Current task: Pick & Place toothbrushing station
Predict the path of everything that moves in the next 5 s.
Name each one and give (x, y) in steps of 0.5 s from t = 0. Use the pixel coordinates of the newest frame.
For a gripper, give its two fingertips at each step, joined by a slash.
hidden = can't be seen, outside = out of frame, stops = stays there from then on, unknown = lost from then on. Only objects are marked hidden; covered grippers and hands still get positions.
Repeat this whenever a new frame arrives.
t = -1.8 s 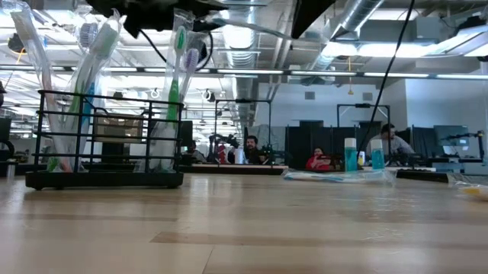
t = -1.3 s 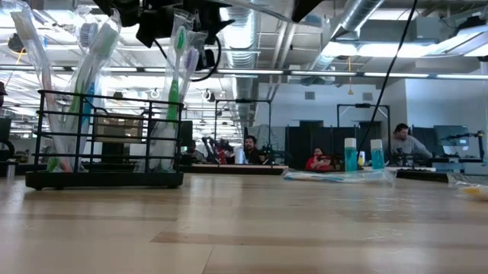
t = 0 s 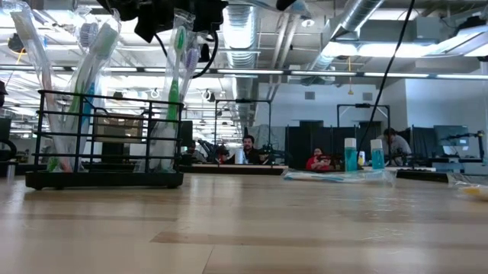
wrapped blue and white toothbrush: (255, 2) (256, 5) (245, 8) (243, 11) (230, 6) (198, 2) (186, 2) (191, 2) (197, 2) (202, 2) (205, 3)
robot's left gripper: (223, 2)/outside outside (214, 15)/(214, 12) (216, 20)/(216, 17) (211, 11)/(211, 9) (187, 8)/(187, 6) (183, 4)/(183, 2) (188, 7)/(187, 6) (192, 13)/(192, 12) (193, 14)/(193, 13) (202, 18)/(202, 17)
robot's right gripper: (279, 11)/(279, 11) (278, 14)/(278, 14) (277, 14)/(277, 14) (278, 9)/(276, 5) outside outside (310, 20)/(311, 20) outside outside outside outside

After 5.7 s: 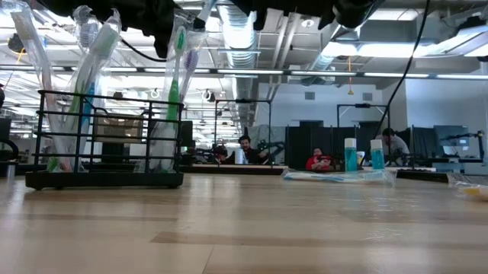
wrapped blue and white toothbrush: (209, 4) (207, 3) (207, 2) (208, 3) (203, 14) (188, 40) (173, 67) (172, 73) (171, 80) (170, 86) (170, 86)
robot's left gripper: (203, 26)/(203, 24) (196, 8)/(196, 6) (204, 25)/(204, 23) (206, 27)/(205, 24) (196, 7)/(195, 1) (183, 0)/outside (183, 2)/outside (183, 3)/outside (183, 4)/outside (182, 14)/(181, 8) (183, 14)/(181, 8)
robot's right gripper: outside outside outside outside outside outside outside/(184, 0) (179, 13)/(180, 13) (169, 33)/(169, 33) (167, 47)/(167, 47) (166, 45)/(167, 47)

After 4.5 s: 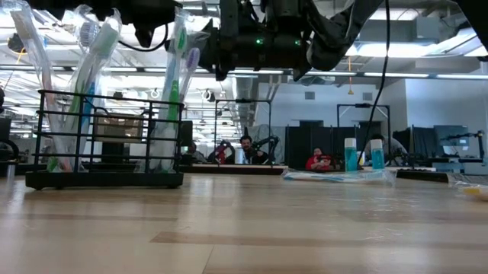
wrapped blue and white toothbrush: (170, 86) (170, 86) (169, 87) (166, 90) (158, 91) (150, 91) (143, 91) stops
robot's left gripper: (182, 14)/(181, 8) (183, 14)/(181, 8) (183, 14)/(181, 8) (183, 14)/(181, 8) (183, 14)/(181, 9) (182, 17)/(180, 12) (167, 3)/outside outside (118, 10)/(109, 2) (128, 13)/(120, 7) (130, 22)/(122, 16)
robot's right gripper: (167, 47)/(167, 47) (166, 45)/(167, 47) (165, 42)/(167, 48) (159, 29)/(163, 40) (155, 27)/(159, 37) (163, 29)/(165, 37) (170, 30)/(172, 37) (173, 31)/(174, 38) stops

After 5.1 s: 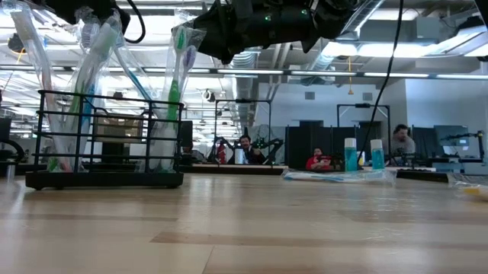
wrapped blue and white toothbrush: (143, 91) (143, 91) (146, 92) (153, 94) (159, 100) stops
robot's left gripper: (130, 22)/(121, 16) (133, 33)/(119, 24) (133, 34)/(128, 31) (146, 27)/(146, 27) (173, 47)/(173, 47) (177, 49)/(176, 48) (184, 36)/(181, 33) (184, 16)/(182, 13) stops
robot's right gripper: (173, 33)/(174, 41) (173, 34)/(174, 41) (173, 34)/(174, 41) (173, 33)/(174, 40) (173, 34)/(174, 41) (173, 35)/(175, 42) (173, 37)/(175, 44) (196, 37)/(197, 44) (270, 78)/(270, 84) (309, 110)/(312, 111) (333, 117)/(337, 118)

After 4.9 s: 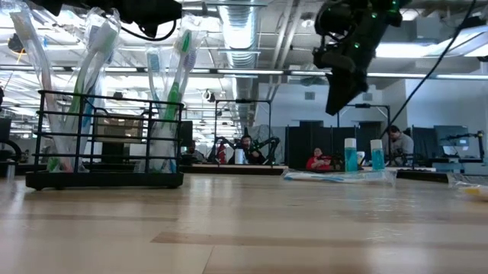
small blue mouthwash bottle: (351, 155) (351, 155) (351, 155) (351, 155) (351, 155) (351, 155) (351, 155) (351, 155) (351, 155) (350, 155) (331, 127)
robot's right gripper: (327, 112)/(330, 114) (345, 129)/(349, 130) (350, 134)/(355, 134) (350, 134)/(355, 135) (350, 134)/(356, 136) (347, 133)/(357, 136) (348, 144)/(357, 145) (354, 164)/(361, 163) (346, 164)/(354, 163) (348, 164)/(351, 164) (345, 153)/(348, 153)

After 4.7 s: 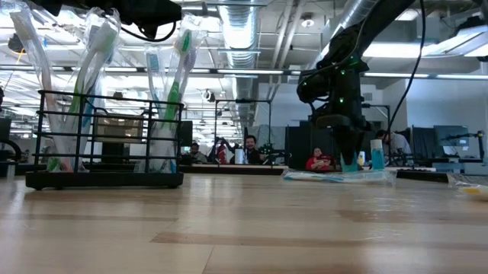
small blue mouthwash bottle: (349, 155) (319, 108) (290, 61) (260, 14) (255, 8) (251, 2) (249, 9) (247, 16) (243, 16) (241, 17) (236, 13)
robot's left gripper: (183, 16)/(180, 12) (183, 15)/(180, 12) (183, 15)/(180, 11) (190, 6)/(188, 0) (208, 12)/(206, 6) (233, 12)/(230, 2) (240, 14)/(237, 1) (240, 24)/(237, 12) (241, 27)/(238, 16) (240, 24)/(239, 20) (225, 15)/(224, 11)
robot's right gripper: (348, 164)/(351, 164) (331, 135)/(334, 136) (292, 72)/(294, 75) (261, 15)/(261, 21) outside/(255, 6) outside/(254, 3) (247, 7)/(247, 14) (246, 15)/(246, 22) (242, 10)/(241, 17) (242, 9)/(241, 20) outside/(252, 1)

